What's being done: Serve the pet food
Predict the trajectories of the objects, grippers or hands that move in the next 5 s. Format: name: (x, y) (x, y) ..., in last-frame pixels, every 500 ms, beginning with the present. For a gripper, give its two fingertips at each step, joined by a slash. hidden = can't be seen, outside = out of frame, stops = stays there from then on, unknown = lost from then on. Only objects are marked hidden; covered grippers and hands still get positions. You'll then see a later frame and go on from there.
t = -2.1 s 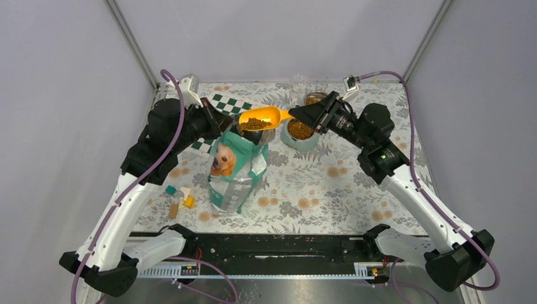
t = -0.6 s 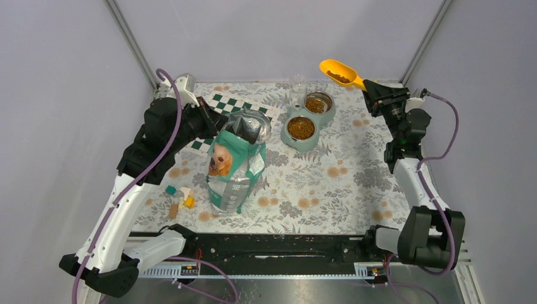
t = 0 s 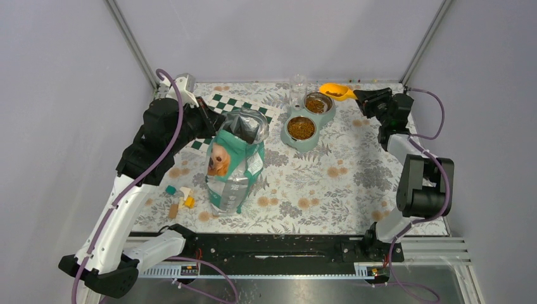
orange plastic scoop: (341, 92) (343, 99) (343, 99) (357, 112) (359, 133) (363, 137) (367, 139) stops
robot's right gripper: (355, 91)/(356, 96) (347, 90)/(350, 94) (344, 90)/(349, 93) (375, 125)/(378, 129) (370, 134)/(379, 149) (384, 138)/(397, 158) (334, 125)/(351, 134) (263, 165)/(284, 156) (224, 160)/(246, 151) (220, 157)/(237, 151) (232, 148)/(232, 148)

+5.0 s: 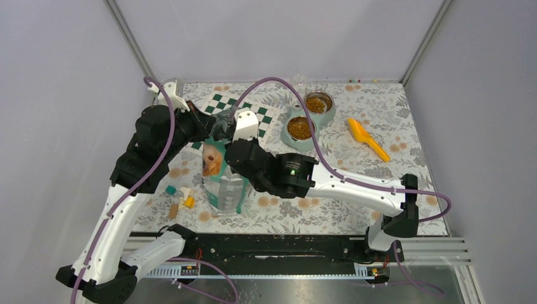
teal dog food bag: (230, 160) (242, 160) (262, 167) (271, 169) (272, 171) (272, 171) (274, 171) (277, 172) (282, 171) (282, 171) (281, 166)
robot's left gripper: (215, 118)/(215, 118) (217, 123)/(218, 123) (207, 105)/(220, 104) (219, 111)/(234, 127) (238, 125)/(244, 145) (246, 123)/(249, 145) (252, 137)/(252, 146) (251, 141)/(252, 141) (251, 137)/(251, 137) (250, 146)/(251, 148) (252, 129)/(254, 149)
robot's right gripper: (232, 148)/(232, 148) (248, 146)/(248, 146) (276, 156)/(276, 156) (290, 157)/(290, 157) (292, 162)/(292, 162) (292, 162)/(292, 162) (295, 163)/(295, 163) (301, 160)/(301, 160) (315, 152)/(315, 152) (311, 163)/(320, 145) (293, 161)/(302, 138)

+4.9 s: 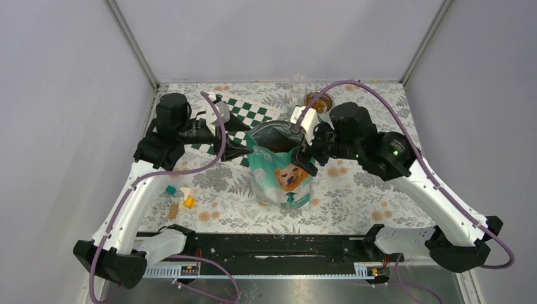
robot's left gripper: (251, 130)/(254, 149) (254, 131)/(255, 149) (253, 143)/(253, 143) (251, 142)/(251, 143) (252, 149)/(252, 149) (254, 139)/(256, 153) (258, 134)/(261, 152) (260, 136)/(263, 148) (261, 137)/(262, 141) (261, 133)/(264, 145) (266, 141)/(267, 144)
robot's right gripper: (293, 161)/(302, 138) (300, 148)/(301, 146) (303, 153)/(306, 142) (308, 143)/(308, 143) (312, 147)/(312, 147) (323, 152)/(333, 136) (321, 151)/(332, 132) (294, 155)/(300, 134) (290, 155)/(293, 132) (283, 137)/(286, 124) (286, 143)/(289, 124)

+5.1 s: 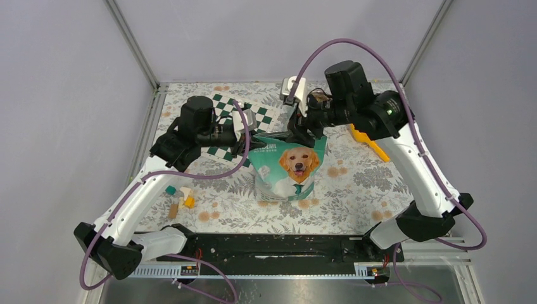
robot's left gripper: (266, 141)/(267, 144) (265, 142)/(265, 143) (264, 141)/(264, 144) (261, 141)/(261, 142) (262, 141)/(262, 142) (263, 141)/(263, 145) (262, 139)/(263, 143) (262, 140)/(262, 141) (255, 137)/(256, 139) (254, 138)/(254, 139) (256, 133)/(257, 138)
robot's right gripper: (286, 140)/(290, 121) (291, 148)/(293, 129) (298, 140)/(298, 134) (306, 140)/(306, 139) (308, 140)/(308, 140) (306, 144)/(308, 139) (294, 148)/(296, 136) (283, 143)/(283, 143) (276, 137)/(276, 133) (269, 137)/(269, 136) (270, 137)/(271, 132)

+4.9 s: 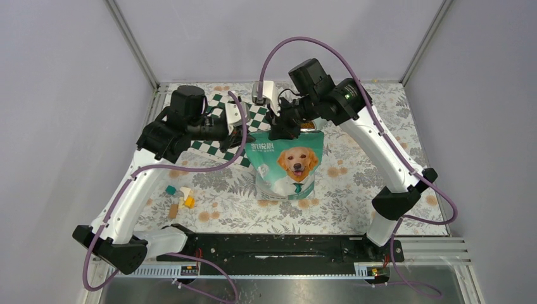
robot's right gripper: (270, 138)/(270, 136) (279, 137)/(280, 131) (292, 137)/(292, 137) (307, 135)/(308, 131) (314, 136)/(316, 133) (315, 138)/(317, 133) (286, 139)/(289, 130) (278, 140)/(278, 140) (275, 145)/(275, 140) (265, 144)/(265, 142) (265, 141)/(265, 141)

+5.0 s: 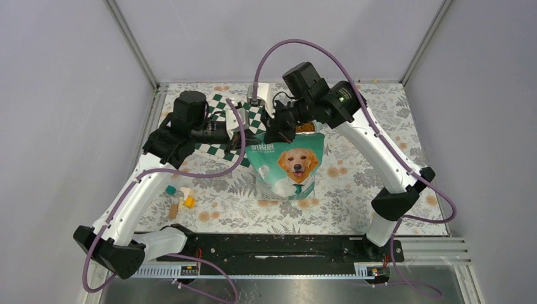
robot's left gripper: (261, 140)/(261, 141) (259, 140)/(259, 140) (252, 137)/(252, 137) (246, 123)/(250, 138) (270, 117)/(273, 137) (291, 112)/(296, 133) (303, 123)/(305, 145) (309, 135)/(309, 145) (305, 139)/(305, 140) (297, 137)/(297, 138) (275, 132)/(275, 133)
robot's right gripper: (265, 141)/(265, 141) (271, 141)/(271, 141) (293, 141)/(293, 140) (319, 146)/(322, 136) (314, 141)/(314, 141) (318, 144)/(318, 144) (316, 145)/(316, 145) (315, 145)/(315, 145) (314, 143)/(314, 143) (312, 140)/(312, 140) (311, 137)/(311, 137)

